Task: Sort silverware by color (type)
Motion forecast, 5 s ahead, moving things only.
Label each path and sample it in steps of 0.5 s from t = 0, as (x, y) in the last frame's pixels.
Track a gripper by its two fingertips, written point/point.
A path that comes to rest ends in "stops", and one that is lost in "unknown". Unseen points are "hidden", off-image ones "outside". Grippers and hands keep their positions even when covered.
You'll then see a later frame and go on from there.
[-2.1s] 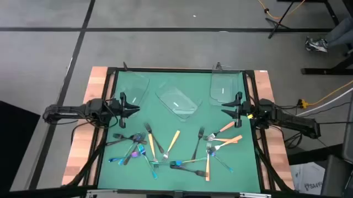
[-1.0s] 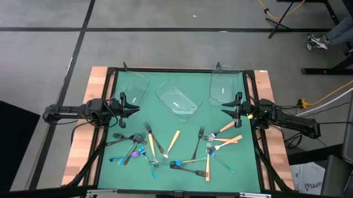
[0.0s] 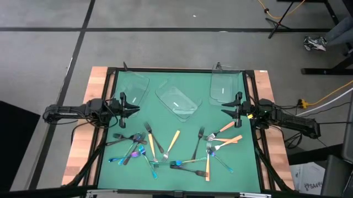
robot's right gripper: (222, 110)/(222, 105) (222, 110)/(222, 106) (223, 108)/(223, 104) (224, 103)/(224, 100) (226, 104)/(225, 100) (226, 105)/(226, 100) (223, 110)/(222, 105) (218, 120)/(218, 116) (220, 131)/(219, 126) stops

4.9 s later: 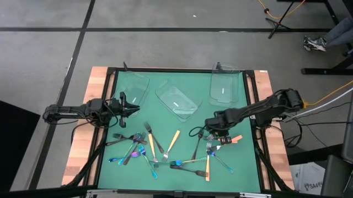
wooden-handled fork: (222, 130) (222, 130) (222, 131) (222, 131) (226, 129) (227, 121) (226, 106) (228, 86) (232, 75) (227, 82) (226, 88)
robot's right gripper: (220, 133)/(219, 129) (220, 133)/(219, 130) (220, 132)/(220, 131) (221, 132)/(220, 131) (223, 130)/(223, 129) (224, 123)/(223, 122) (224, 109)/(223, 107) (226, 86)/(226, 84) (229, 73)/(230, 73) (225, 80)/(226, 80) (223, 86)/(224, 85)

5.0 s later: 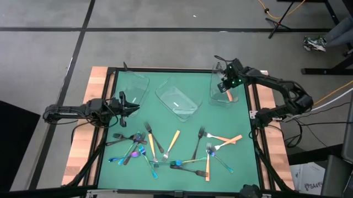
robot's right gripper: (223, 86)/(224, 85) (222, 87)/(223, 86) (223, 87)/(224, 86) (223, 87)/(224, 86) (221, 88)/(226, 86) (221, 86)/(225, 84) (217, 82)/(220, 79) (212, 96)/(213, 91) (211, 116)/(210, 109) (214, 130)/(212, 122) (219, 141)/(217, 133)

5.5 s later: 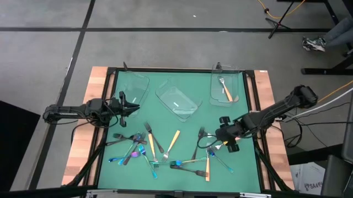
wooden-handled fork: (227, 143) (227, 143) (227, 143) (227, 143) (226, 144) (225, 144) (224, 144) (224, 142) (223, 133) (228, 108) (234, 87)
robot's right gripper: (222, 142)/(220, 135) (225, 147)/(222, 140) (223, 148)/(220, 141) (225, 147)/(222, 141) (224, 146)/(223, 143) (224, 145)/(224, 144) (225, 145)/(224, 144) (224, 142)/(224, 141) (225, 133)/(224, 132) (223, 108)/(223, 107) (229, 86)/(229, 85)

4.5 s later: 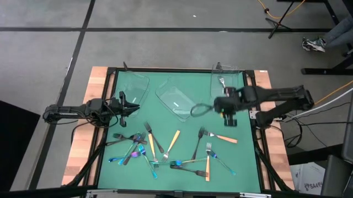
wooden-handled fork: (228, 108) (234, 87) (229, 79) (226, 86) (224, 88) stops
robot's left gripper: (140, 106)/(140, 108) (140, 106)/(140, 108) (140, 106)/(140, 108) (140, 106)/(140, 108) (140, 106)/(140, 108) (140, 106)/(140, 108) (140, 106)/(140, 108) (140, 106)/(140, 108) (140, 106)/(140, 108) (140, 106)/(140, 108) (135, 101)/(135, 102)
robot's right gripper: (223, 108)/(223, 107) (229, 86)/(229, 85) (225, 78)/(225, 77) (222, 85)/(222, 85) (221, 86)/(222, 86) (221, 88)/(221, 88) (223, 89)/(223, 88) (223, 88)/(223, 88) (221, 88)/(225, 87) (221, 87)/(224, 85) (220, 78)/(224, 76)

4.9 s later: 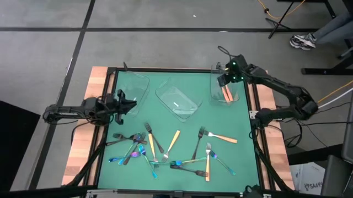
black fork: (122, 140) (122, 140) (122, 140) (122, 140) (122, 140) (122, 140) (123, 141) (123, 141) (123, 141) (129, 141) (142, 136)
robot's left gripper: (137, 102)/(136, 104) (137, 103)/(137, 104) (152, 118)/(152, 119) (143, 136)/(143, 137) (130, 137)/(130, 139) (121, 140)/(121, 141) (122, 142)/(122, 144) (124, 142)/(124, 144) (124, 143)/(124, 143) (127, 147)/(127, 147) (144, 143)/(144, 144)
robot's right gripper: (221, 78)/(225, 77) (213, 87)/(216, 84) (208, 103)/(210, 99) (208, 108)/(209, 104) stops

